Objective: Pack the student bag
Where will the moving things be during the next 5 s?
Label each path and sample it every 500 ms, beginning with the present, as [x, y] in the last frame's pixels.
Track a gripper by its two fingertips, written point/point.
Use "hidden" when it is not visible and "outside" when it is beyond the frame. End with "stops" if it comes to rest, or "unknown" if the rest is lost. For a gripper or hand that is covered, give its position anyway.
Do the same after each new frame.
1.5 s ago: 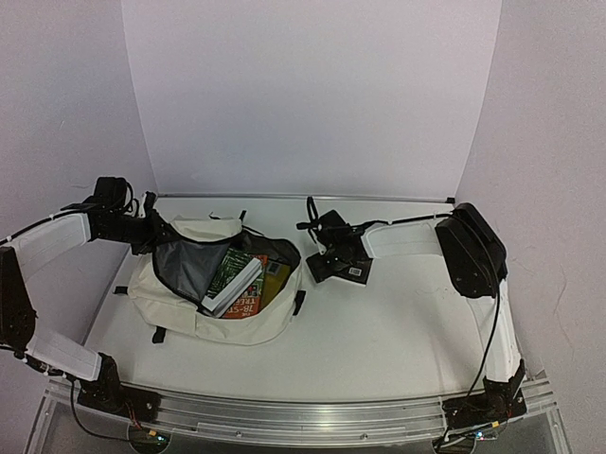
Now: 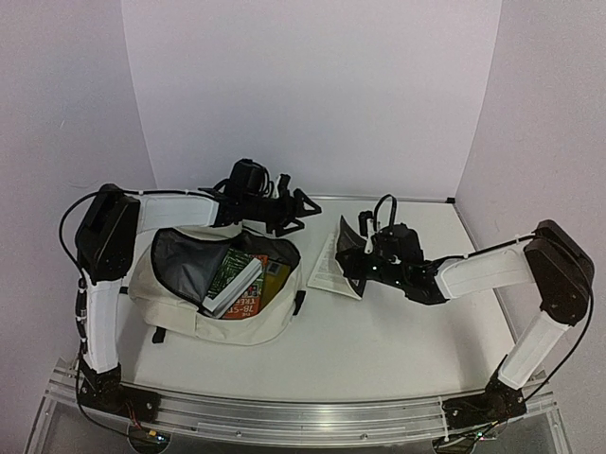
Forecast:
black paperback book: [341, 261] [340, 263] [346, 263] [351, 230] [346, 197] [343, 189] [346, 192] [348, 189] [350, 191] [329, 211] [296, 242]
left gripper: [321, 210]/[304, 226] [341, 230]/[327, 245] [344, 242]/[338, 250] [341, 218]/[340, 221] [334, 190]/[333, 193] [330, 184]/[330, 187] [332, 186]/[331, 190] [332, 184]/[331, 188] [308, 183]/[301, 191] [222, 194]/[202, 212] [166, 215]/[148, 231]
right gripper: [336, 255]/[343, 271] [337, 258]/[345, 273] [337, 249]/[347, 266] [358, 218]/[366, 234] [374, 192]/[379, 207] [370, 188]/[378, 207] [362, 193]/[375, 217] [356, 193]/[363, 206] [356, 196]/[358, 200] [335, 213]/[337, 217] [301, 241]/[303, 245]

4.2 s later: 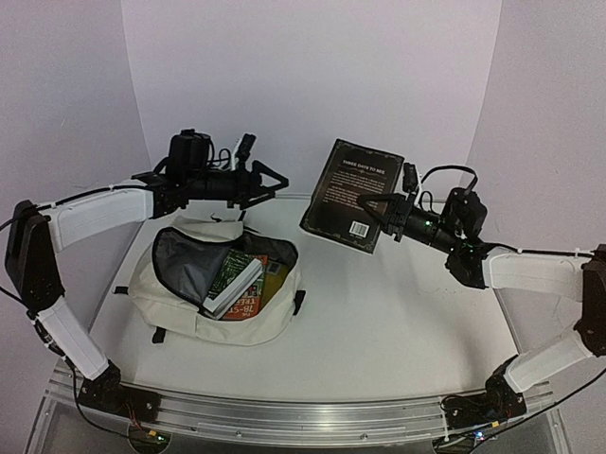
cream backpack: [214, 282] [214, 282] [214, 282] [212, 279] [210, 277] [209, 275] [207, 273] [206, 275] stops
black paperback book: [352, 196] [310, 225] [284, 256] [264, 279] [251, 275] [236, 267] [223, 260] [223, 263] [224, 264] [220, 263] [218, 262]
left gripper: [288, 183]/[275, 195] [165, 204]/[138, 226] [168, 225]/[157, 235] [167, 222]/[166, 225] [171, 210]/[170, 213] [178, 204]/[177, 207] [185, 199]/[184, 203] [198, 206]/[197, 209] [199, 205]/[198, 208] [202, 204]/[201, 208] [201, 203]/[195, 214]
right gripper: [357, 199]/[359, 202] [316, 226]/[317, 230] [288, 254]/[290, 258] [267, 275]/[269, 279] [254, 271]/[256, 275] [240, 263]/[242, 267] [228, 256]/[230, 260] [231, 244]/[239, 255] [240, 256]/[245, 263] [238, 260]/[242, 266] [251, 240]/[257, 247]

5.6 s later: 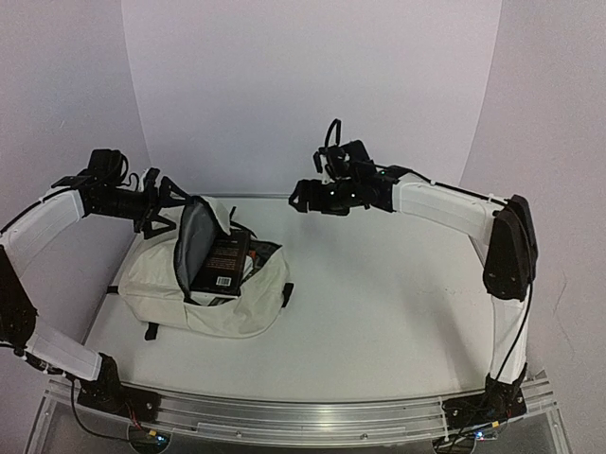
cream backpack: [202, 274] [207, 276] [212, 277] [229, 274] [245, 272] [252, 270] [253, 270] [252, 266] [250, 259] [248, 253] [248, 253]
left gripper: [191, 199]/[176, 226] [191, 200]/[178, 228] [170, 261]/[148, 291] [184, 241]/[162, 267] [197, 220]/[177, 242] [204, 241]/[185, 266] [212, 257]/[203, 269] [211, 251]/[208, 254] [210, 233]/[205, 236] [219, 228]/[212, 232] [267, 276]/[257, 283]
right gripper: [289, 201]/[299, 211] [271, 233]/[273, 248] [276, 261]/[279, 265] [293, 256]/[301, 263] [309, 250]/[323, 261] [318, 250]/[333, 263] [310, 250]/[321, 265] [302, 253]/[310, 265] [293, 261]/[301, 270] [289, 267]/[298, 274] [308, 263]/[316, 270]

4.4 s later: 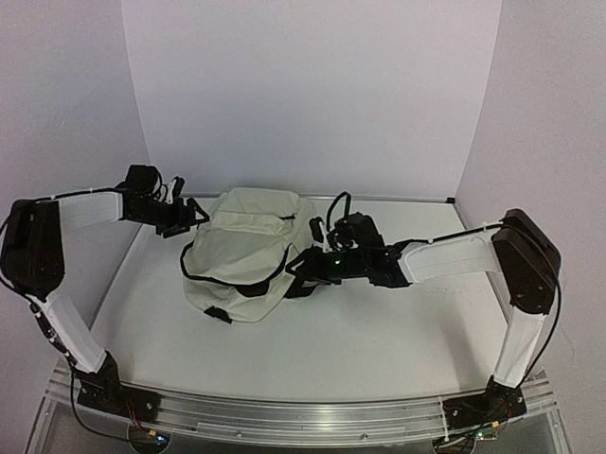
cream backpack: [248, 253] [248, 253] [248, 253] [248, 253] [247, 254] [245, 254] [245, 254] [246, 255] [248, 257] [255, 262] [265, 268]
black paperback book: hidden hidden hidden hidden hidden [240, 253] [237, 253] [237, 254] [241, 259] [249, 264] [257, 269]
left gripper: [209, 219]/[203, 221] [258, 266]/[248, 273] [277, 282]/[268, 289] [270, 270]/[265, 275] [258, 252]/[255, 256] [241, 229]/[239, 232] [250, 230]/[248, 233] [253, 229]/[251, 232] [265, 226]/[263, 230] [282, 222]/[280, 226] [293, 221]/[292, 225]
right gripper: [285, 268]/[294, 274] [304, 264]/[313, 270] [312, 261]/[320, 267] [310, 258]/[318, 265] [295, 261]/[303, 268] [271, 268]/[280, 275] [258, 268]/[270, 274] [290, 270]/[297, 278] [297, 256]/[301, 264] [300, 243]/[303, 250] [321, 256]/[324, 262]

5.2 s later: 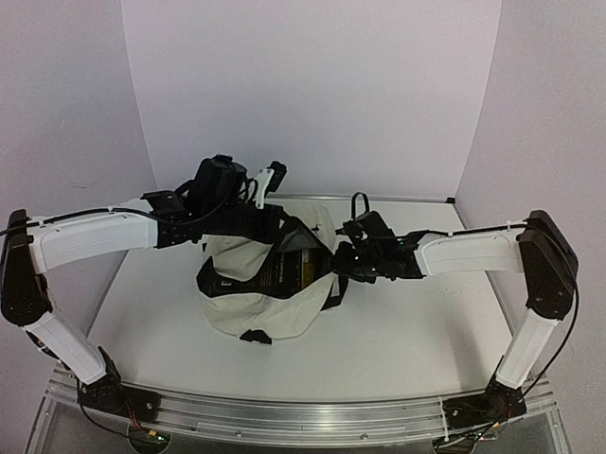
cream backpack: [269, 270] [269, 270] [268, 270] [268, 270] [269, 270] [270, 270] [271, 271] [272, 274] [273, 277] [274, 281] [277, 284]
left gripper: [297, 221]/[295, 225] [299, 221]/[297, 225] [300, 221]/[298, 225] [301, 222]/[299, 226] [302, 224]/[300, 228] [303, 226]/[301, 230] [306, 230]/[304, 234] [312, 239]/[310, 243] [319, 247]/[316, 252] [330, 254]/[324, 259] [351, 254]/[336, 260]
right gripper: [329, 260]/[331, 266] [322, 258]/[328, 268] [315, 256]/[324, 269] [310, 254]/[321, 270] [310, 250]/[319, 267] [309, 247]/[317, 263] [311, 247]/[317, 263] [318, 257]/[323, 269] [325, 268]/[329, 275] [331, 276]/[334, 280] [335, 281]/[338, 285]

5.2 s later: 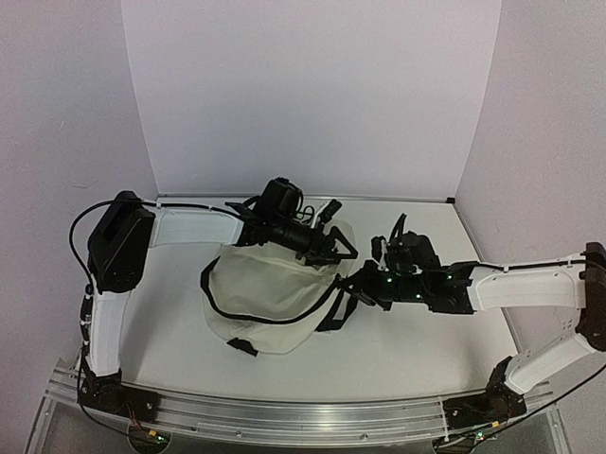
cream backpack: [277, 286] [277, 288] [276, 286] [275, 282] [275, 281] [275, 281] [288, 263] [294, 257] stops
left gripper: [358, 254]/[340, 261] [360, 254]/[342, 261] [360, 256]/[338, 275] [348, 244]/[328, 250] [316, 240]/[295, 245] [278, 238]/[254, 247] [295, 221]/[277, 228] [302, 221]/[293, 226] [282, 283]/[278, 288] [286, 282]/[283, 296] [289, 282]/[287, 301]
right gripper: [336, 283]/[339, 287] [329, 295]/[331, 299] [300, 312]/[304, 317] [293, 283]/[297, 287] [312, 265]/[316, 269] [340, 251]/[345, 254] [358, 266]/[362, 269] [368, 252]/[373, 256] [356, 260]/[361, 265] [348, 266]/[355, 271] [343, 270]/[351, 274]

